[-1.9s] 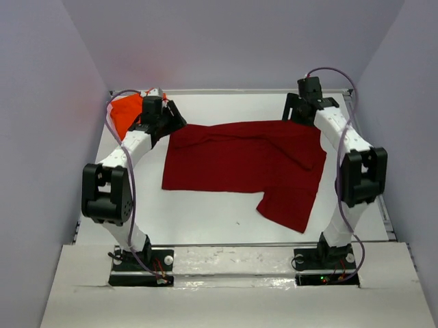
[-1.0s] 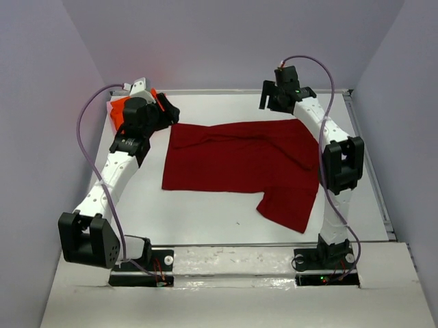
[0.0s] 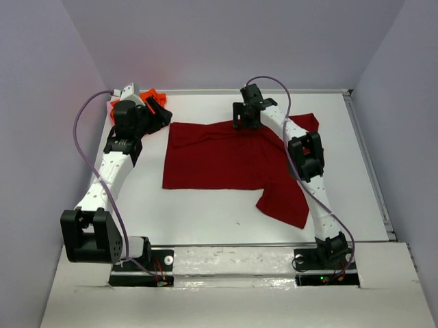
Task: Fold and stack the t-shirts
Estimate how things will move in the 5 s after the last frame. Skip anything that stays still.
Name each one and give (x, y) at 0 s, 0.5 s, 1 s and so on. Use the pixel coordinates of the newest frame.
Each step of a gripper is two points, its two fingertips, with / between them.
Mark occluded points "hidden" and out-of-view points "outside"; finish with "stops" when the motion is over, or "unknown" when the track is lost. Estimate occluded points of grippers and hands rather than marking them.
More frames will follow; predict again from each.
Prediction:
dark red t-shirt: (250, 161) (250, 153) (251, 151) stops
robot's right gripper: (235, 127)/(250, 128) (239, 114)/(253, 116) (240, 110)/(253, 111) (266, 149)/(282, 151) (281, 191)/(298, 197) (289, 207)/(301, 214) (288, 203)/(299, 210) (291, 207)/(292, 208) (292, 205)/(292, 205) (290, 191)/(293, 193) (281, 195)/(297, 202)

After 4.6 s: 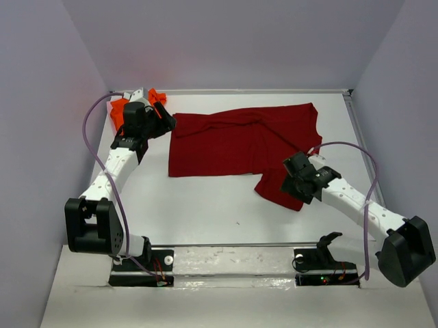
robot's left gripper: (163, 125)/(176, 120) (163, 125)/(176, 120) (163, 125)/(175, 120) (164, 124)/(176, 119) (165, 124)/(177, 120) (165, 124)/(178, 119) (165, 123)/(177, 119) (176, 136)/(188, 131) (161, 171)/(172, 164) (162, 177)/(173, 170) (167, 173)/(176, 166)
robot's right gripper: (284, 190)/(298, 197) (283, 196)/(298, 204) (288, 206)/(300, 214) (292, 210)/(302, 217) (295, 209)/(302, 213) (298, 210)/(298, 210) (295, 191)/(295, 191) (291, 176)/(291, 176) (288, 167)/(288, 167) (285, 165)/(285, 165) (284, 164)/(284, 164)

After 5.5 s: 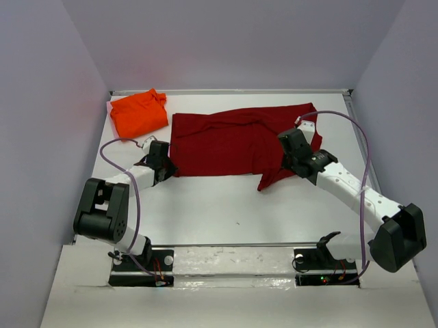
dark red t-shirt: (249, 143) (250, 142) (246, 137) (247, 134) (247, 131) stops
robot's left gripper: (173, 171)/(173, 171) (172, 158)/(172, 158) (162, 150)/(162, 150) (164, 137)/(164, 137) (166, 124)/(166, 124) (170, 121)/(170, 121) (172, 125)/(172, 125) (168, 116)/(170, 115) (162, 116)/(171, 110) (176, 103)/(188, 99) (183, 114)/(195, 110)
robot's right gripper: (289, 159)/(289, 159) (298, 149)/(298, 149) (313, 132)/(313, 132) (309, 124)/(309, 124) (314, 106)/(314, 106) (314, 99)/(314, 99) (308, 108)/(308, 108) (307, 106)/(311, 107) (300, 107)/(310, 108) (285, 107)/(294, 109) (272, 125)/(281, 127)

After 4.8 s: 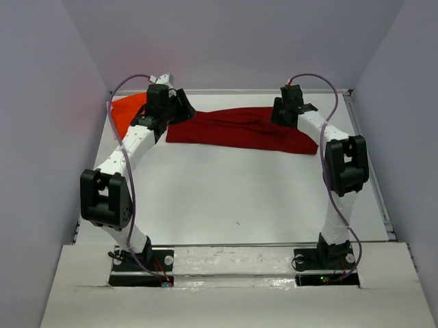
robot's left gripper: (184, 114)/(195, 111) (185, 113)/(196, 110) (186, 114)/(197, 111) (185, 113)/(196, 110) (186, 113)/(197, 110) (186, 113)/(197, 110) (191, 121)/(201, 118) (193, 128)/(202, 125) (182, 118)/(193, 116) (181, 129)/(192, 126) (187, 150)/(198, 148)
robot's right gripper: (273, 120)/(282, 122) (276, 131)/(284, 133) (280, 135)/(288, 137) (284, 133)/(284, 133) (281, 112)/(281, 112) (265, 115)/(279, 116) (271, 112)/(286, 114) (270, 122)/(285, 124) (277, 130)/(292, 132) (277, 127)/(292, 130) (277, 124)/(291, 125)

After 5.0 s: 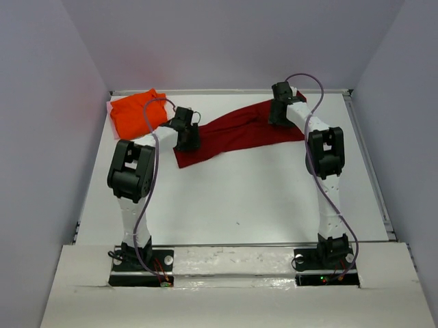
dark red t-shirt: (245, 131) (246, 138) (245, 147) (242, 153) (241, 155) (241, 155) (241, 155) (244, 156) (249, 157) (253, 159) (253, 159)
robot's left gripper: (187, 150)/(198, 148) (208, 175)/(219, 175) (218, 191)/(229, 192) (216, 208)/(227, 210) (210, 161)/(224, 162) (159, 101)/(175, 96) (161, 122)/(175, 118) (161, 121)/(175, 117) (164, 122)/(177, 118) (167, 124)/(180, 120) (172, 126)/(185, 122)
robot's right gripper: (277, 124)/(291, 125) (275, 124)/(289, 126) (262, 118)/(276, 120) (254, 114)/(268, 116) (252, 104)/(267, 107) (210, 158)/(225, 154) (220, 189)/(236, 184) (204, 207)/(220, 199) (206, 204)/(222, 198) (244, 219)/(262, 214) (245, 204)/(265, 200)

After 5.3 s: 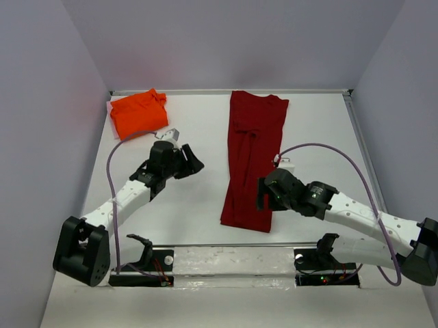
dark red t-shirt: (253, 159) (253, 159) (253, 159) (253, 159) (253, 159) (253, 159) (253, 159) (253, 157) (254, 150) (254, 141) (255, 139)
robot's left gripper: (193, 168)/(203, 165) (208, 194)/(217, 191) (216, 216)/(226, 215) (220, 223)/(229, 222) (224, 220)/(233, 219) (224, 220)/(233, 219) (227, 220)/(227, 220) (226, 218)/(226, 218) (228, 204)/(228, 204) (219, 177)/(219, 177) (224, 161)/(224, 161)
robot's right gripper: (256, 202)/(276, 201) (262, 214)/(282, 216) (262, 219)/(280, 223) (255, 215)/(272, 219) (255, 219)/(270, 223) (264, 227)/(272, 229) (266, 228)/(266, 228) (268, 223)/(268, 223) (268, 205)/(268, 205) (269, 188)/(269, 188) (265, 177)/(265, 177)

